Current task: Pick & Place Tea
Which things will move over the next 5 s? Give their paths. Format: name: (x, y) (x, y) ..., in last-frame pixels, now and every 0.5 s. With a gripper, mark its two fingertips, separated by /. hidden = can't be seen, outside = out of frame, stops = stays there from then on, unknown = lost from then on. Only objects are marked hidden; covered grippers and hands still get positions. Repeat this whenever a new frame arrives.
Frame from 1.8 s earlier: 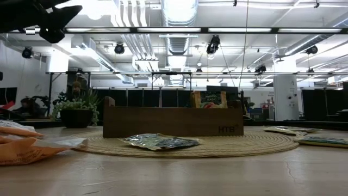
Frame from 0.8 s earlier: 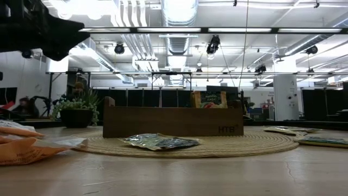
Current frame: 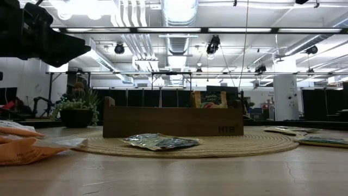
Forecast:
robot's left gripper: (85, 57)/(80, 53) (80, 56)/(71, 49) (76, 54)/(65, 47) stops
robot's right gripper: outside outside outside outside outside outside (192, 34)/(178, 44) (189, 41)/(178, 43) (181, 54)/(172, 58) (181, 62)/(171, 65) (160, 82)/(151, 82)

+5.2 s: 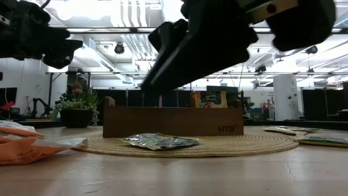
yellow foil tea packet: (161, 142) (161, 142) (159, 143) (159, 142) (159, 138) (147, 133) (140, 125) (134, 123) (128, 142) stops
robot's right gripper: (156, 89)/(146, 89) (174, 113)/(165, 110) (173, 145)/(163, 139) (159, 153)/(150, 146) (156, 153)/(156, 153) (138, 120)/(138, 120) (131, 105)/(131, 105) (122, 86)/(122, 86) (126, 64)/(126, 64) (130, 68)/(130, 68) (130, 68)/(129, 68)

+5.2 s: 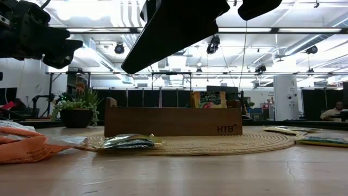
yellow foil tea packet: (128, 142) (128, 142) (128, 142) (128, 142) (128, 142) (127, 139) (125, 110) (150, 63) (167, 66) (176, 82) (175, 92)
robot's right gripper: (131, 68)/(128, 68) (133, 74)/(130, 73) (130, 98)/(127, 95) (120, 135)/(118, 126) (119, 160)/(117, 147) (120, 150)/(120, 148) (109, 103)/(109, 103) (148, 49)/(148, 49) (166, 58)/(166, 58) (169, 76)/(169, 76) (174, 85)/(174, 85)

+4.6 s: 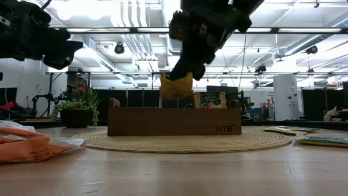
yellow foil tea packet: (177, 86) (175, 93) (173, 101) (173, 106) (174, 110) (175, 116) stops
mango tea packet: (210, 110) (211, 110) (212, 111) (212, 111) (211, 111) (211, 111) (211, 111) (207, 112) (202, 112) stops
robot's right gripper: (170, 79)/(170, 79) (172, 85)/(172, 85) (170, 88)/(170, 88) (167, 98)/(167, 98) (167, 102)/(166, 103) (172, 94)/(169, 98) (176, 92)/(171, 94) (190, 106)/(186, 107) (182, 103)/(181, 102) (174, 98)/(174, 98) (181, 106)/(179, 105)

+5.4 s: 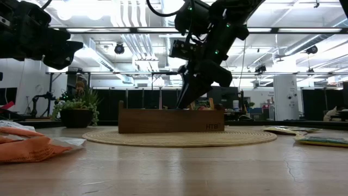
mango tea packet: (202, 112) (202, 112) (207, 112) (212, 112) (211, 112) stops
robot's right gripper: (180, 108)/(178, 106) (180, 120)/(178, 119) (180, 111)/(180, 111) (182, 111)/(181, 111) (181, 110)/(180, 111) (177, 107)/(177, 104) (174, 101)/(175, 97) (175, 95)/(178, 90) (166, 101)/(165, 100) (168, 104)/(168, 103) (166, 104)/(166, 104)

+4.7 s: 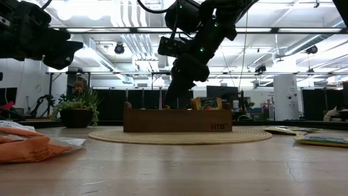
robot's right gripper: (164, 103)/(164, 102) (166, 105)/(166, 104) (166, 104)/(166, 104) (167, 100)/(167, 100) (169, 97)/(169, 97) (166, 97)/(166, 97) (172, 103)/(172, 103) (170, 103)/(170, 103) (170, 98)/(170, 93) (180, 82)/(181, 78) (205, 74)/(204, 73)

